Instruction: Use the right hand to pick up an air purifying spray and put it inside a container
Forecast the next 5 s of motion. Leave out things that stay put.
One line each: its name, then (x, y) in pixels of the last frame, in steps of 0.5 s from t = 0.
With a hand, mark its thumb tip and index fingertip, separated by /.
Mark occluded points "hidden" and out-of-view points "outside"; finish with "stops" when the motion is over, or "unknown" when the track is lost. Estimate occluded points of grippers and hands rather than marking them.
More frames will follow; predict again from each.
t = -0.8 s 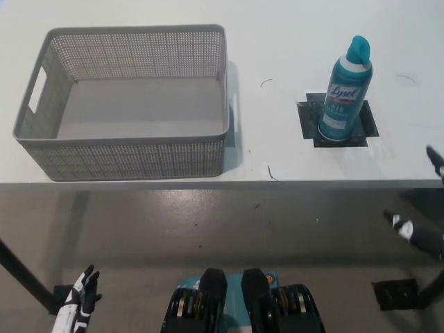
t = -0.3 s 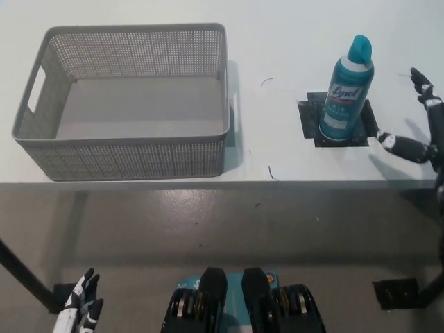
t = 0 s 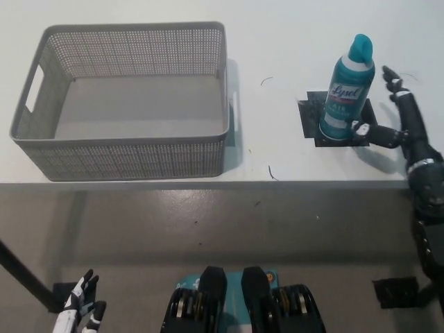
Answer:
teal Lysol spray can: (345, 92) (335, 76) (320, 40) (308, 2) hidden (110, 20) (92, 130) (130, 85) (130, 79) stops
left robot hand: (103, 302)/(97, 277) (106, 303)/(102, 282) (109, 305)/(106, 285) (111, 305)/(109, 285) (114, 302)/(113, 283) (116, 301)/(115, 281) (114, 298)/(114, 280) (114, 300)/(114, 282) (99, 309)/(102, 288) (85, 301)/(90, 280) (75, 295)/(81, 273)
right robot hand: (348, 121)/(384, 67) (321, 110)/(359, 77) (296, 72)/(338, 55) (283, 25)/(328, 12) outside (104, 54)/(138, 10) (99, 51)/(134, 0) (139, 24)/(205, 0) (334, 172)/(382, 84) (346, 257)/(386, 187) (357, 325)/(388, 270)

